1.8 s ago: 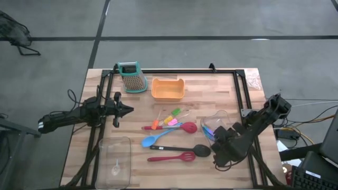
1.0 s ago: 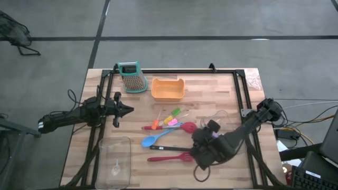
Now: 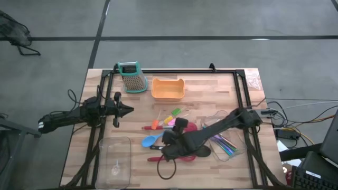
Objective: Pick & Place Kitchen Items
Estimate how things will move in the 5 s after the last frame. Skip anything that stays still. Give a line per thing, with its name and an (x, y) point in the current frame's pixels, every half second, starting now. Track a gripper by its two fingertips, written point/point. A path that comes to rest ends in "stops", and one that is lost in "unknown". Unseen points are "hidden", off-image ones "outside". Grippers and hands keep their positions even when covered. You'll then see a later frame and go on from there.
robot's right gripper: (171, 133)/(172, 129) (170, 133)/(171, 129) (169, 121)/(170, 115) (173, 117)/(172, 113) (175, 116)/(174, 112) (178, 118)/(176, 114) (178, 116)/(177, 114) (176, 116)/(174, 112) (176, 116)/(175, 112) stops

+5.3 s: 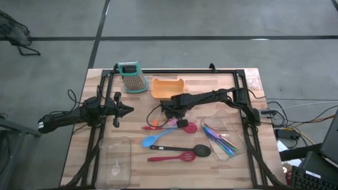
robot's right gripper: (177, 114)/(177, 114) (176, 112)/(176, 112) (170, 101)/(170, 101) (167, 86)/(167, 85) (170, 89)/(170, 89) (170, 90)/(170, 89) (169, 90)/(169, 87) (158, 105)/(157, 100) (156, 116)/(153, 110) (160, 119)/(157, 114) (158, 120)/(156, 116)

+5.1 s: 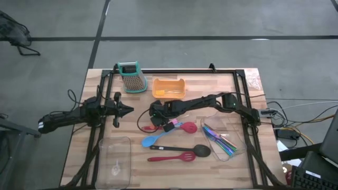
orange silicone brush with clear handle: (156, 120) (156, 120) hidden hidden hidden (168, 90) stops
robot's right gripper: (158, 120)/(156, 117) (156, 118)/(156, 118) (154, 113)/(154, 113) (158, 98)/(158, 98) (163, 88)/(163, 88) (166, 90)/(166, 90) (166, 92)/(167, 87) (165, 111)/(164, 104) (173, 117)/(172, 111) (176, 116)/(175, 109) (175, 117)/(174, 111)

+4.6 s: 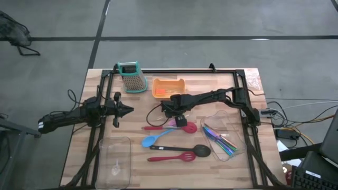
green silicone brush with clear handle: (170, 115) (170, 115) (170, 115) (170, 114) hidden hidden (170, 90) stops
robot's right gripper: (176, 116)/(175, 109) (175, 117)/(174, 112) (173, 115)/(173, 115) (171, 117)/(171, 116) (165, 102)/(165, 101) (172, 88)/(172, 87) (174, 91)/(174, 90) (173, 92)/(173, 88) (176, 98)/(177, 91) (177, 111)/(177, 104) (172, 121)/(170, 114)

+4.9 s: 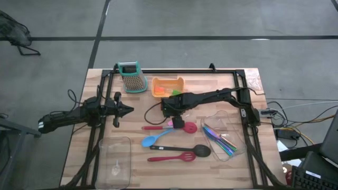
robot's right gripper: (173, 119)/(171, 112) (172, 126)/(170, 119) (172, 123)/(172, 118) (171, 119)/(171, 118) (170, 119)/(170, 119) (168, 124)/(168, 118) (170, 124)/(170, 119) (170, 123)/(170, 120) (169, 123)/(169, 120) stops

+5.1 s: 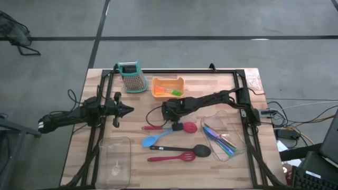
pink silicone brush with clear handle: (180, 117) hidden hidden (174, 87) (174, 88) (173, 87) (172, 88) (170, 91) (169, 93) stops
robot's right gripper: (169, 118)/(169, 118) (165, 111)/(165, 111) (158, 93)/(158, 93) (163, 85)/(163, 84) (163, 86)/(163, 85) (161, 86)/(161, 85) (158, 84)/(158, 84) (160, 86)/(160, 85) (158, 88)/(159, 80) (160, 99)/(160, 97) (173, 110)/(173, 110)

